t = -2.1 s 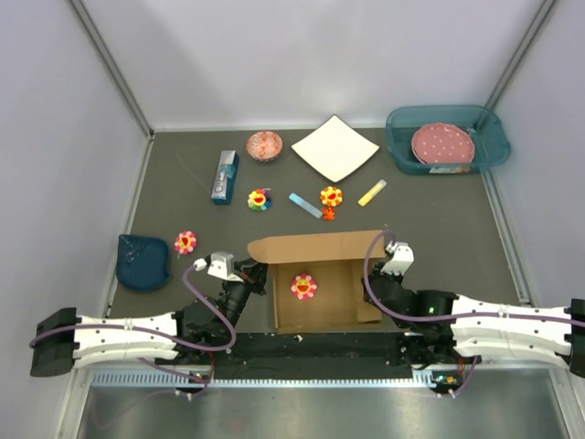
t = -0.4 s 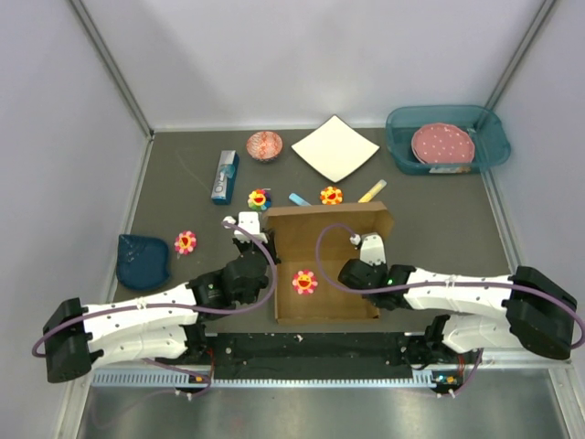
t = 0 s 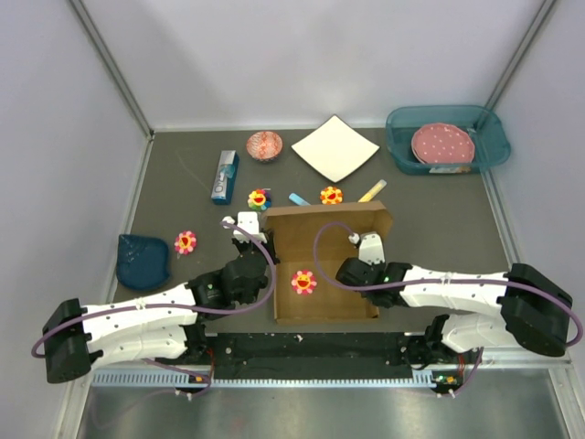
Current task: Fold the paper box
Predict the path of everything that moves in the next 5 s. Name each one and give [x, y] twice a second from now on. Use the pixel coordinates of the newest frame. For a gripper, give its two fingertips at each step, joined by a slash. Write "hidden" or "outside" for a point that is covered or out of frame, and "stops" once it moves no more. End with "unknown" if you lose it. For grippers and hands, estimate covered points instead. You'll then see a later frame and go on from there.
brown cardboard box: [327, 260] [326, 259] [326, 257] [327, 257] [328, 256] [328, 257] [329, 258] [330, 258] [323, 257] [320, 254] [319, 251]
robot's left gripper: [271, 230]/[271, 230] [270, 229]/[270, 229] [269, 229]/[269, 229] [270, 229]/[270, 229] [270, 229]/[270, 229] [270, 230]/[270, 230] [271, 230]/[271, 230] [272, 229]/[272, 229] [263, 236]/[277, 236] [260, 251]/[281, 255] [258, 274]/[282, 280]
robot's right gripper: [370, 282]/[373, 282] [359, 272]/[373, 269] [370, 268]/[370, 268] [366, 277]/[379, 275] [372, 275]/[372, 275] [363, 278]/[380, 276] [364, 284]/[374, 282] [368, 286]/[376, 285] [368, 281]/[368, 281] stops

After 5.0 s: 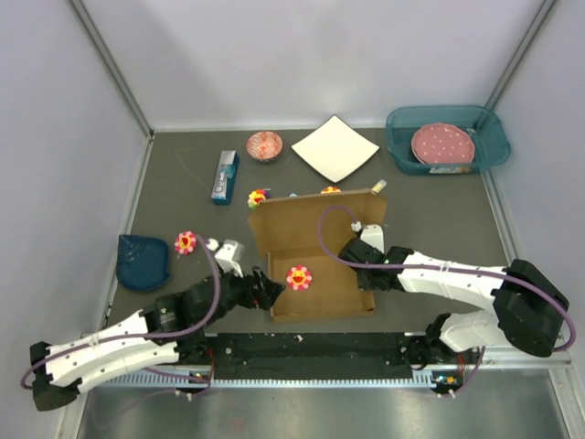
brown cardboard box: [319, 251] [319, 251] [320, 243] [320, 241] [321, 241] [322, 245] [322, 247] [320, 249] [322, 248] [322, 237] [322, 235]
pink flower toy: [299, 278] [299, 278] [296, 265] [298, 260] stops
robot's left gripper: [259, 278]/[283, 284] [262, 289]/[273, 290] [268, 274]/[268, 274] [270, 266]/[270, 266] stops
robot's right gripper: [367, 279]/[367, 279] [367, 279]/[367, 279] [364, 273]/[364, 273] [356, 264]/[368, 263] [352, 267]/[367, 264] [356, 280]/[371, 277] [367, 282]/[367, 282] [366, 280]/[366, 280] [361, 276]/[375, 273] [361, 263]/[377, 262] [361, 262]/[370, 260]

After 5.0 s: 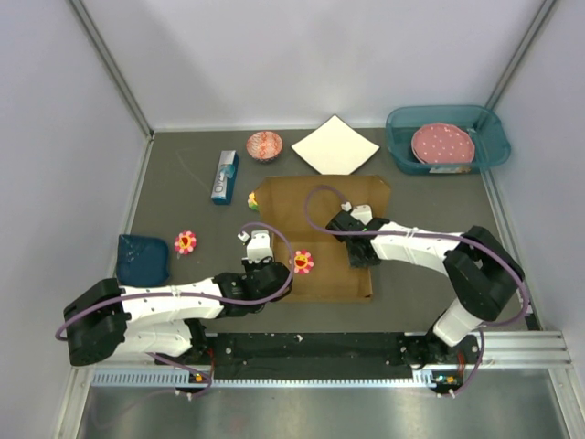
brown cardboard box: [322, 235] [321, 233] [320, 232] [322, 229] [323, 225] stops
robot's right gripper: [361, 262]/[370, 260] [364, 258]/[366, 258] [365, 257]/[365, 257] [363, 257]/[377, 255] [365, 250]/[376, 249] [368, 251]/[369, 251] [368, 250]/[369, 250] [365, 250]/[378, 249] [371, 272]/[375, 271] [369, 272]/[373, 272] [364, 277]/[377, 276]

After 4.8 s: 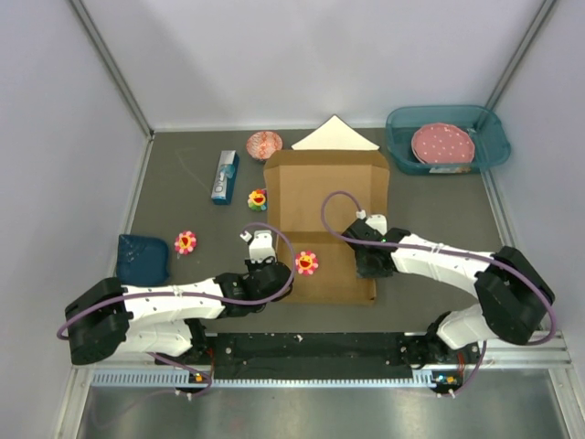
robot's left gripper: [275, 269]/[275, 269] [276, 269]/[276, 269] [275, 269]/[275, 269] [272, 269]/[276, 269] [268, 265]/[280, 264] [257, 262]/[270, 261] [222, 218]/[248, 213] [237, 190]/[260, 186] [253, 186]/[271, 184] [265, 188]/[272, 186] [273, 191]/[273, 191]
robot's right gripper: [365, 273]/[378, 273] [370, 287]/[374, 287] [371, 287]/[372, 287] [358, 274]/[378, 272] [368, 261]/[390, 260] [394, 212]/[419, 217] [373, 195]/[395, 198] [372, 190]/[393, 193] [370, 196]/[390, 197] stops

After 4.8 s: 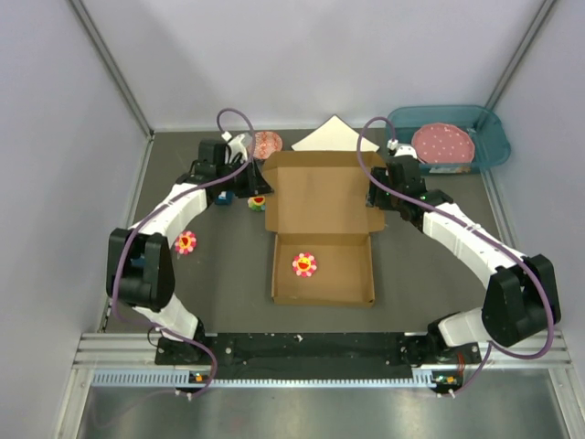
brown cardboard box: [324, 225] [328, 230] [327, 231] [329, 232] [328, 228] [333, 225] [335, 230] [335, 232] [335, 232] [335, 239] [335, 245]
pink flower toy: [304, 265] [308, 267] [308, 265] [310, 261] [311, 257] [313, 254] [315, 263] [315, 267] stops
robot's left gripper: [271, 191]/[273, 191] [276, 195]/[276, 195] [272, 197]/[272, 197] [275, 202]/[275, 202] [271, 203]/[271, 203] [279, 195]/[279, 195] [281, 200]/[281, 200] [280, 200]/[280, 200] [280, 200]/[280, 200] [282, 208]/[282, 208] [281, 215]/[281, 215]
robot's right gripper: [369, 196]/[388, 198] [372, 191]/[392, 193] [382, 199]/[395, 199] [382, 203]/[393, 203] [384, 204]/[386, 204] [383, 201]/[405, 201] [385, 201]/[408, 201] [379, 205]/[396, 204] [385, 205]/[386, 205] [385, 210]/[385, 210] [385, 216]/[385, 216]

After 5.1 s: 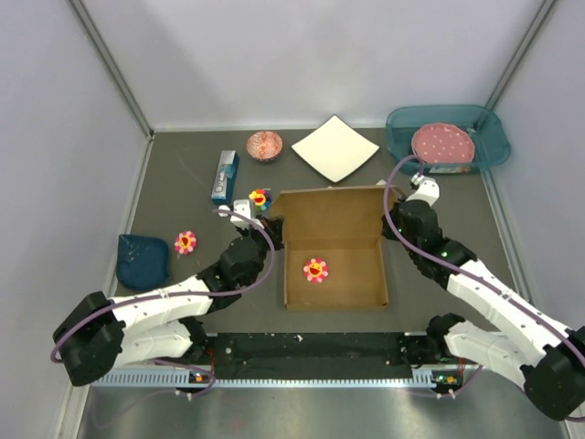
brown cardboard box: [335, 247] [335, 251] [333, 256] [330, 257] [329, 254] [327, 255] [326, 263] [324, 271] [321, 280] [319, 289] [304, 303]
pink flower toy: [315, 270] [317, 271] [315, 267] [309, 262] [305, 255] [305, 256] [308, 267] [309, 272] [309, 278] [310, 284] [301, 291]
robot's left gripper: [281, 217]/[281, 217] [282, 222]/[282, 222] [279, 230]/[279, 230] [276, 227]/[276, 227] [281, 213]/[281, 213] [277, 221]/[277, 221] [274, 238]/[274, 238] [278, 243]/[278, 243] [272, 242]/[272, 242] [274, 246]/[274, 246] [272, 251]/[272, 251]
robot's right gripper: [384, 218]/[384, 218] [383, 223]/[383, 223] [381, 235]/[381, 235] [378, 242]/[378, 242] [380, 238]/[380, 238] [378, 239]/[378, 239] [372, 254]/[381, 255] [389, 248]/[407, 249] [406, 243]/[426, 245] [380, 212]/[405, 211] [330, 235]/[350, 227]

